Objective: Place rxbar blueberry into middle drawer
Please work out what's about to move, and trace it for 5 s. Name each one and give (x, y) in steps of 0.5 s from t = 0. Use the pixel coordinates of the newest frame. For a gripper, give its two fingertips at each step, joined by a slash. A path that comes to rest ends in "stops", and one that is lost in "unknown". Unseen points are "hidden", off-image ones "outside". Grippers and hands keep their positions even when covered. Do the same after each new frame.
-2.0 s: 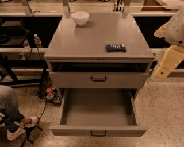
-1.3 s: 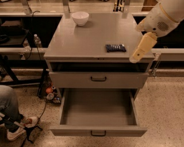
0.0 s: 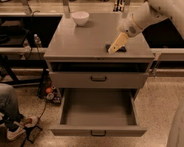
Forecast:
dark blue rxbar snack bar: (116, 48) (116, 48) (116, 48) (116, 48) (116, 48) (116, 48) (116, 48) (116, 47) (118, 45) (123, 41) (125, 42)
robot gripper with yellow fingers: (110, 52)/(118, 29) (115, 51)/(122, 31) (116, 51)/(122, 33) (115, 52)/(120, 35) (115, 53)/(119, 37) (114, 52)/(118, 40) (115, 50)/(117, 43) (115, 49)/(116, 44) (116, 46)/(118, 42) (121, 43)/(122, 39) (123, 44)/(125, 40)

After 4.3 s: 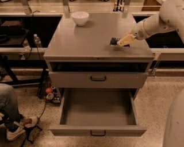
dark blue rxbar snack bar: (120, 42) (125, 41) (124, 43) (124, 57) (122, 75) (120, 76) (116, 81) (112, 89) (110, 98) (109, 104) (108, 104)
robot gripper with yellow fingers: (118, 44)/(119, 40) (123, 43)/(125, 39) (122, 46)/(124, 41) (122, 60)/(124, 54) (120, 77)/(122, 71) (118, 79)/(120, 72) (114, 83)/(116, 78) (111, 91)/(112, 85) (108, 99)/(110, 94) (107, 106)/(109, 101) (106, 106)/(108, 101)

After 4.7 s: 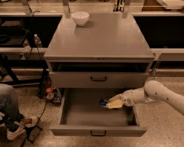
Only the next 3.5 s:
dark blue rxbar snack bar: (109, 104) (107, 104) (105, 105) (101, 107) (98, 109) stops
robot gripper with yellow fingers: (107, 106)/(109, 101) (106, 106)/(108, 101) (103, 107)/(105, 103) (99, 109)/(101, 105) (96, 110)/(98, 107) (95, 111)/(97, 107) (95, 112)/(99, 105) (95, 114)/(100, 103)

